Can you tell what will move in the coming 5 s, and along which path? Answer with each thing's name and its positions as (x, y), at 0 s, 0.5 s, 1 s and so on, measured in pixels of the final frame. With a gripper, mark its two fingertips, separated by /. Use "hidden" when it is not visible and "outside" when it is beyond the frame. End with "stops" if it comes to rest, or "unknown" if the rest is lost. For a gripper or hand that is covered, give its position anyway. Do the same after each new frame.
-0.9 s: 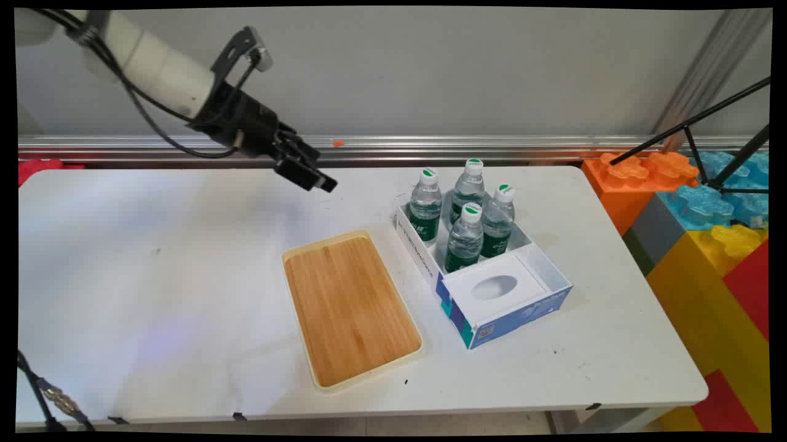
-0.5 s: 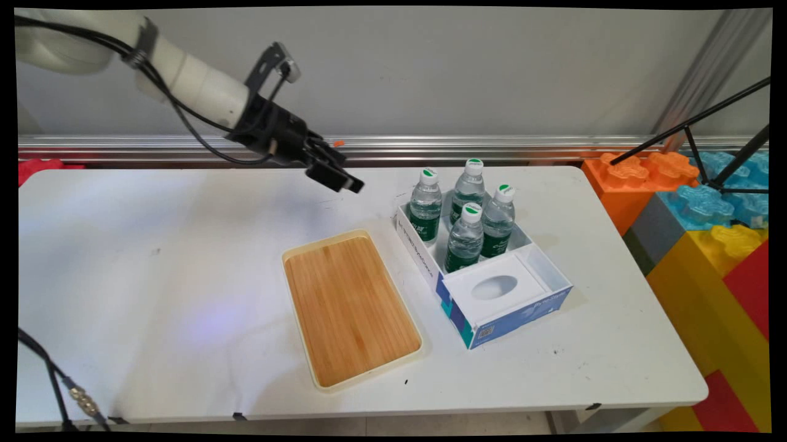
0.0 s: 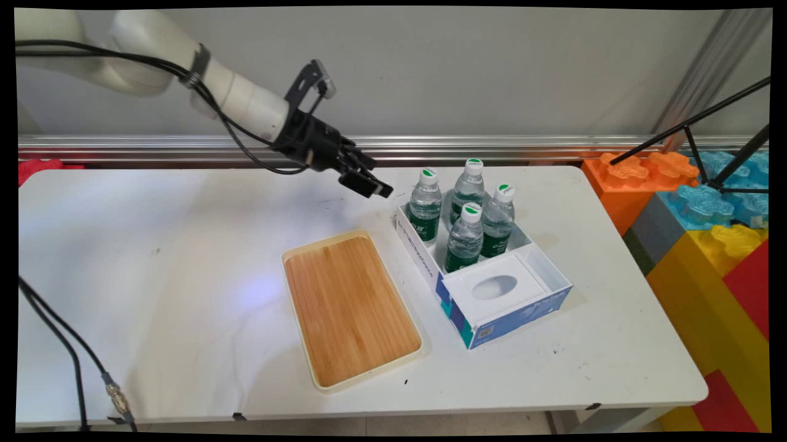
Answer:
water bottle with green label: (424, 211) (424, 211) (424, 211) (425, 210) (431, 197) (438, 184) (444, 169) (435, 144) (393, 148) (349, 176) (332, 200)
robot gripper: (390, 193)/(373, 162) (408, 200)/(396, 169) (424, 205)/(415, 175) (435, 208)/(426, 180) (443, 194)/(434, 168) (451, 180)/(442, 156) (458, 164)/(449, 142) (451, 137)/(441, 117) (408, 141)/(399, 119) (362, 170)/(353, 148) (343, 196)/(337, 176)

